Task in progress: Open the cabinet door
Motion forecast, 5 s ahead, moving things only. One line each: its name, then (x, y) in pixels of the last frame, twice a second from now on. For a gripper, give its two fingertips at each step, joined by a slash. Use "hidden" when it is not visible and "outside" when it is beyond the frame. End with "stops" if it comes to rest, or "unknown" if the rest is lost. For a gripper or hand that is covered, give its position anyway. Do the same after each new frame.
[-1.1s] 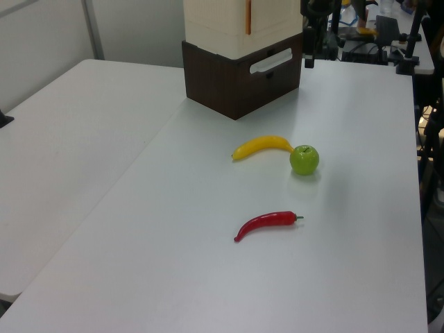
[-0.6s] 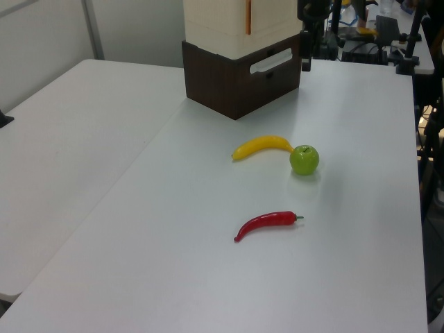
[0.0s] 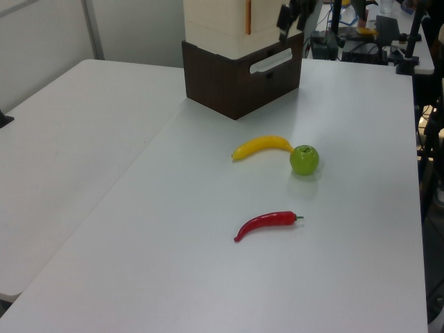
cream cabinet door with orange handle: (269, 15) (269, 15) (269, 15) (269, 15) (269, 15) (269, 15) (269, 15) (269, 15) (272, 17) (276, 18) (280, 19)
gripper: (299, 30)/(282, 41) (283, 15)/(263, 21) (271, 18)/(250, 23) (267, 20)/(247, 25) (259, 25)/(244, 30) (254, 22)/(242, 26) (251, 23)/(246, 24) (251, 23)/(248, 24) (259, 25)/(255, 26) (275, 23)/(256, 29) outside/(260, 5)

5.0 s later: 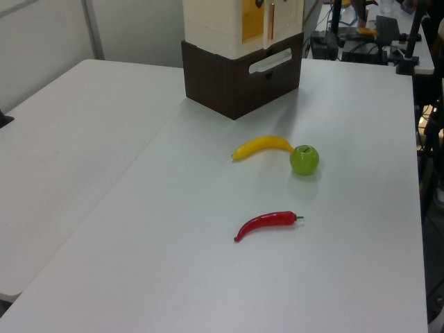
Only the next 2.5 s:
cream cabinet door with orange handle: (280, 19) (283, 19) (286, 19) (301, 19) (324, 17) (334, 15)
gripper: outside/(260, 6) outside outside (282, 7)/(261, 16) (299, 16)/(282, 28) (295, 52)/(283, 66)

